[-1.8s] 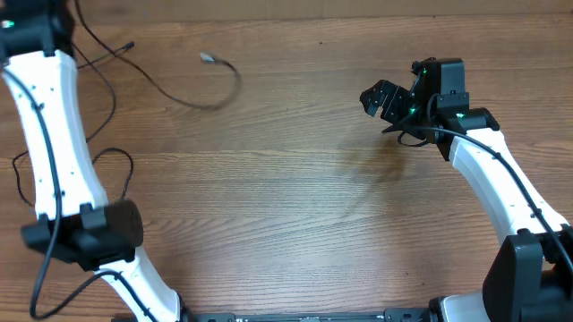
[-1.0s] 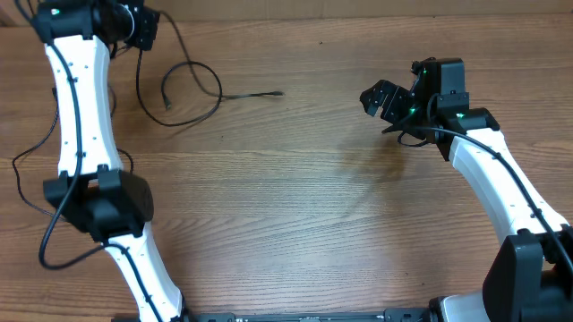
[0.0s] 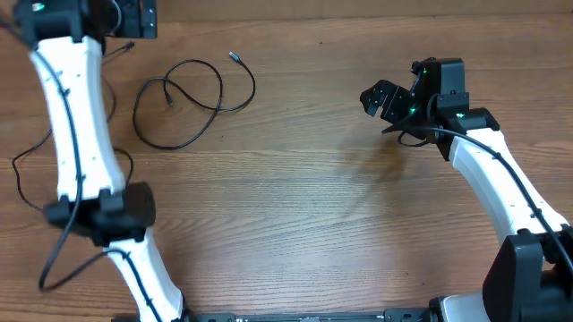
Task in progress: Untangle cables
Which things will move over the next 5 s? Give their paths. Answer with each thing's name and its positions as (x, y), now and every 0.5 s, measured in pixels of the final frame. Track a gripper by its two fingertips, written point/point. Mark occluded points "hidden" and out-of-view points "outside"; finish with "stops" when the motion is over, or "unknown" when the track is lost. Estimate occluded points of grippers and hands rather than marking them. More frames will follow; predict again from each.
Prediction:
robot's left gripper: (100, 15)/(153, 16) (79, 32)/(143, 32) (8, 118)/(104, 118) outside/(99, 283) outside/(84, 288) outside outside (105, 319)/outside (108, 266)/(172, 262) (128, 213)/(185, 212) (149, 188)/(199, 189)

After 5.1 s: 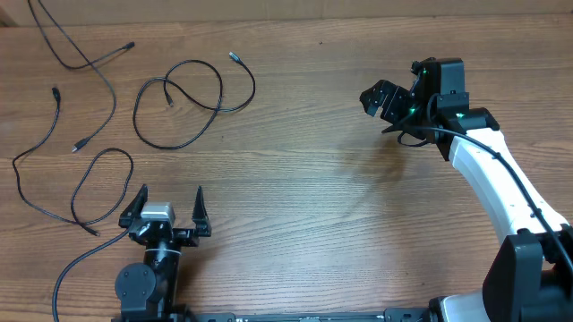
robot's right gripper: (363, 97)/(397, 113) (363, 97)/(397, 113) (363, 97)/(397, 113) (365, 91)/(398, 107) (393, 79)/(432, 94) (427, 121)/(476, 128) (422, 156)/(471, 160) (430, 174)/(477, 177) (427, 176)/(474, 179) (426, 177)/(474, 179) (421, 178)/(468, 178)

